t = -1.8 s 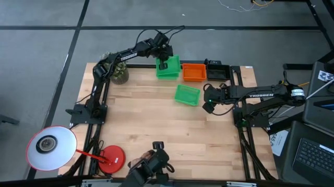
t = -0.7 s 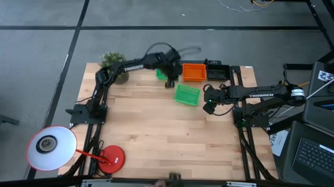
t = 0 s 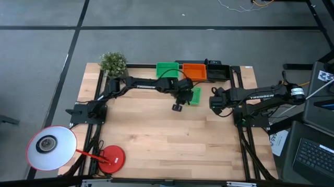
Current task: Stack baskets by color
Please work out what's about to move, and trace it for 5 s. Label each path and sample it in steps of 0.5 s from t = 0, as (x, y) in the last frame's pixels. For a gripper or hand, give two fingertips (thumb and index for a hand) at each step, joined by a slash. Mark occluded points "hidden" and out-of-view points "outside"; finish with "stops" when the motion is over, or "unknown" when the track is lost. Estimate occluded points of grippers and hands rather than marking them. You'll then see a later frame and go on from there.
green plastic basket: (188, 95) (188, 96) (182, 88) (170, 64) (166, 61) (167, 67) (167, 70) stops
human hand: outside outside outside outside (146, 177)/(144, 169) (147, 178)/(145, 170) (146, 177)/(144, 169) (151, 180)/(148, 172) (154, 185)/(151, 179) (154, 186)/(152, 179) outside
robot's left gripper: (188, 100)/(187, 102) (187, 100)/(186, 102) (179, 105)/(179, 105) (167, 72)/(167, 72) (163, 65)/(163, 65) (165, 72)/(165, 72) (165, 70)/(166, 73) (168, 69)/(169, 72) (171, 67)/(171, 69) (169, 69)/(169, 69) (170, 74)/(170, 75)

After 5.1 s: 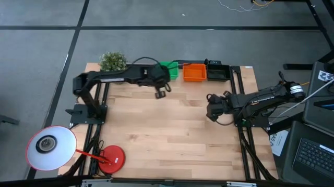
robot's left gripper: (164, 80)/(164, 81) (143, 97)/(143, 98) (141, 102)/(141, 102) (139, 101)/(139, 102) stops
robot's right gripper: (213, 106)/(217, 102) (212, 110)/(215, 106) (211, 116)/(211, 111) (215, 120)/(213, 114) (218, 129)/(215, 123) (216, 127)/(213, 121) (210, 114)/(209, 108) (210, 107)/(210, 102) stops

